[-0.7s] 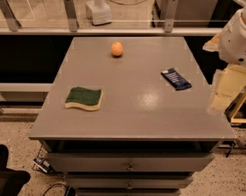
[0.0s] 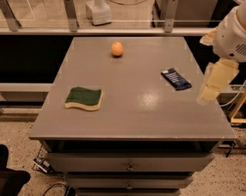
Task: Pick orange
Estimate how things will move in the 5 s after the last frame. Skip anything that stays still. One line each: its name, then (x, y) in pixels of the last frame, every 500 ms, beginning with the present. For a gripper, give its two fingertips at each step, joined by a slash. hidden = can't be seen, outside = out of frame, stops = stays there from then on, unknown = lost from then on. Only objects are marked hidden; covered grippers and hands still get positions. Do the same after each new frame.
robot gripper with yellow fingers: (201, 102)/(201, 41) (181, 88)/(191, 38) (160, 75)/(181, 35) (144, 58)/(174, 29) (141, 51)/(173, 24) (127, 49)/(157, 26) (116, 49)/(145, 29) (110, 50)/(138, 32) (110, 53)/(136, 35) (107, 56)/(133, 38) (104, 55)/(127, 39)

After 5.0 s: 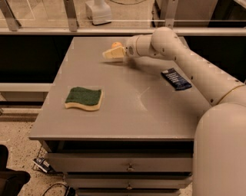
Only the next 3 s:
orange: (117, 49) (116, 49) (116, 49) (115, 49) (113, 48) (112, 38) (111, 28)
robot gripper with yellow fingers: (104, 55)/(127, 39) (108, 52)/(120, 43) (108, 51)/(117, 44) (107, 51)/(116, 44) (106, 50)/(115, 43) (105, 41)/(113, 33) (104, 31)/(112, 23)

